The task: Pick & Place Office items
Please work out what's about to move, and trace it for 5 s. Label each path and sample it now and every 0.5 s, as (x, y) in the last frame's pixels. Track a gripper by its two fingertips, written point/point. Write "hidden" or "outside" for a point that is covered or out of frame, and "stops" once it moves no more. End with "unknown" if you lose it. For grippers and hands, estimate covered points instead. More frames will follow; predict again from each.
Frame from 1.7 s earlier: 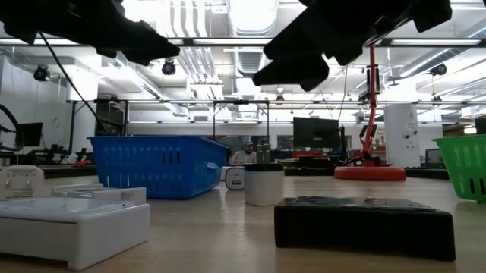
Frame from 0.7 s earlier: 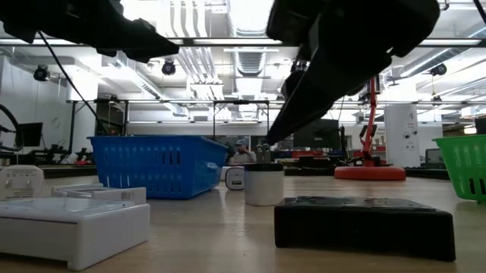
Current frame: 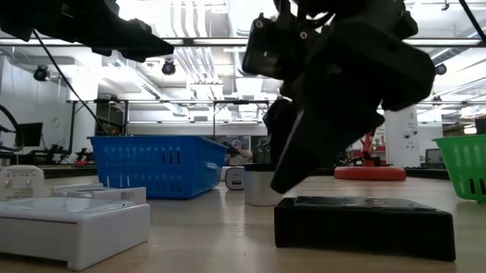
white plug adapter with black top: (264, 182) (264, 182) (264, 182) (264, 182) (165, 179) (155, 184) (156, 184) stops
robot's left gripper: (173, 49)/(159, 43) (172, 50)/(158, 44) (172, 51)/(158, 44) (172, 50)/(158, 44) (172, 50)/(158, 44) (170, 57)/(155, 52) (160, 55)/(144, 50) (154, 54)/(137, 48) (153, 55)/(136, 49) stops
robot's right gripper: (278, 184)/(261, 183) (281, 167)/(263, 168) (276, 169)/(261, 166) (273, 169)/(265, 167) (274, 170)/(271, 169) (258, 154)/(255, 155) (209, 127)/(208, 138) (148, 182)/(163, 184) (149, 197)/(159, 194) (156, 183)/(162, 182) (155, 178)/(160, 178)

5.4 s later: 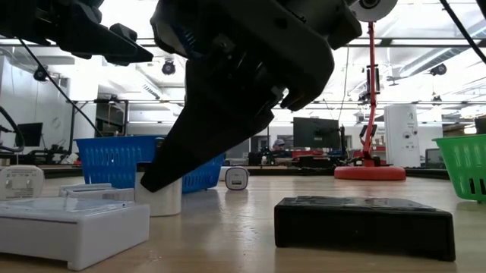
white plug adapter with black top: (158, 187) (163, 187) (161, 174) hidden hidden hidden (347, 58) (392, 75) (448, 95) (481, 108) hidden
robot's right gripper: (157, 180)/(160, 180) (164, 185)/(167, 184) (158, 160)/(162, 159) (112, 31)/(121, 43) outside (273, 16)/(272, 23) (335, 46)/(333, 52) (378, 72)/(374, 77) (446, 85)/(438, 90) outside outside

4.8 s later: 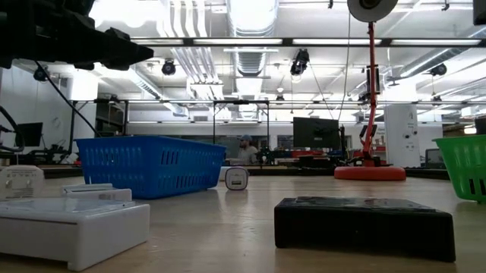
robot's left gripper: (153, 53)/(136, 49) (153, 48)/(137, 45) (153, 46)/(138, 43) (153, 45)/(138, 43) (154, 45)/(138, 42) (154, 45)/(138, 43) (154, 44)/(138, 42) (154, 43)/(138, 40) (153, 46)/(138, 43) (152, 58)/(135, 54) (150, 64)/(133, 60)
robot's right gripper: outside outside outside outside outside outside outside (422, 69)/(416, 78) (379, 11)/(382, 19) (325, 64)/(330, 66) (239, 25)/(236, 39)

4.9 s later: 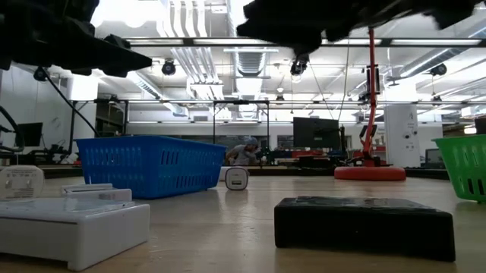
robot's left gripper: (151, 62)/(134, 58) (147, 77)/(129, 73) (156, 67)/(144, 64) (187, 91)/(181, 94) (209, 114)/(203, 122) (215, 133)/(208, 139) (228, 145)/(221, 151) (228, 161)/(220, 168) (230, 164)/(222, 169) (229, 173)/(220, 178) (233, 170)/(227, 173)
robot's right gripper: (246, 15)/(241, 32) (228, 45)/(227, 53) (250, 60)/(247, 66) (276, 62)/(271, 68) (283, 67)/(277, 73) (283, 68)/(277, 74) (285, 67)/(279, 72) (289, 64)/(282, 69) stops

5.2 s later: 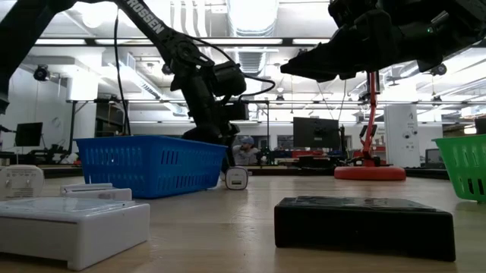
white wall charger: (229, 174) (237, 161) (232, 125) (217, 80) (209, 59) (208, 49) (207, 42) stops
robot's left gripper: (232, 170)/(228, 173) (234, 166)/(230, 169) (233, 126)/(230, 128) (212, 74)/(208, 72) (209, 66)/(204, 64) (209, 49)/(203, 46) stops
robot's right gripper: (289, 65)/(282, 70) (289, 65)/(282, 70) (290, 68)/(283, 73) (271, 50)/(268, 57) (216, 68)/(223, 76) (216, 44)/(224, 54) (210, 27)/(218, 38) (209, 26)/(217, 38) (207, 25)/(215, 37) (205, 24)/(211, 33) (202, 29)/(207, 37)

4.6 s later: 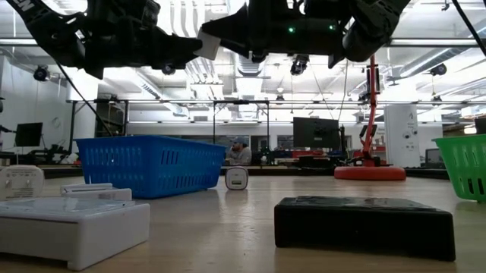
white wall charger: (207, 44) (206, 44) (206, 45) (206, 45) (206, 46) (206, 52) (207, 56) (209, 61) (236, 89) (279, 108) (336, 107)
robot's left gripper: (208, 48)/(202, 45) (208, 48)/(202, 45) (208, 48)/(202, 45) (208, 48)/(202, 46) (208, 49)/(201, 46) (207, 56)/(200, 53) (209, 74)/(191, 61) (193, 90)/(175, 78) (190, 98)/(174, 90) (189, 102)/(174, 96) (189, 102)/(174, 96)
robot's right gripper: (203, 27)/(209, 36) (203, 31)/(207, 37) (203, 31)/(207, 36) (202, 32)/(207, 38) (202, 32)/(206, 38) (202, 35)/(206, 41) (202, 33)/(206, 38) (205, 49)/(209, 54) (232, 77)/(232, 82) (274, 97)/(269, 104) (331, 99)/(322, 107)

